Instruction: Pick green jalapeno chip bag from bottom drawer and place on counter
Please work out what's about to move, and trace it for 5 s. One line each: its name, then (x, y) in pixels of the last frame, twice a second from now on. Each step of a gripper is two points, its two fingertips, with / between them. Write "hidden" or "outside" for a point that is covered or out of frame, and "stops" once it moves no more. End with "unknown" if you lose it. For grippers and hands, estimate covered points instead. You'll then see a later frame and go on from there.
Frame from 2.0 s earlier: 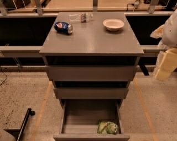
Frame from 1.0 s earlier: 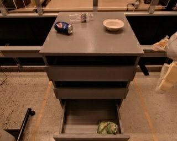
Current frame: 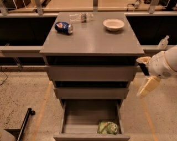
robot gripper: (137, 60)/(138, 96) (134, 64)/(136, 99) (131, 70)/(131, 104) (127, 77)/(126, 110) (123, 85)/(121, 115) (119, 93)/(117, 121) (116, 102)/(113, 127) (116, 104)/(112, 128) (115, 106)/(111, 129) (113, 107)/(108, 126) (111, 107)/(107, 125)

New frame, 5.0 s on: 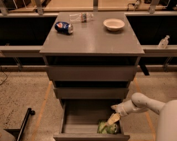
green jalapeno chip bag: (107, 128) (107, 128) (107, 128) (107, 128) (107, 128) (107, 128) (107, 128) (107, 125) (106, 121) (106, 116) (107, 110)
robot gripper: (111, 107)/(107, 125) (112, 108)/(107, 124) (111, 110)/(106, 126) (111, 115)/(105, 129) (110, 119)/(103, 132) (109, 122)/(104, 131) (107, 124)/(106, 127) (107, 121)/(106, 123) (107, 117)/(106, 119) (107, 112)/(106, 115) (108, 106)/(107, 108)

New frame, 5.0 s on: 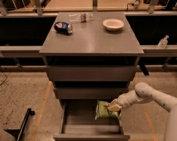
green jalapeno chip bag: (107, 110) (110, 99) (111, 95) (111, 94) (111, 89) (110, 78) (112, 60) (108, 56) (103, 52) (101, 40) (99, 28)
robot gripper: (108, 106)/(107, 108) (111, 94)/(110, 97) (112, 90)/(111, 93) (112, 89)/(111, 92) (112, 85)/(112, 88) (113, 74)/(113, 77) (115, 55)/(115, 59) (110, 51)/(110, 55) (106, 48)/(106, 52) (103, 37)/(102, 40) (100, 26)/(100, 28)

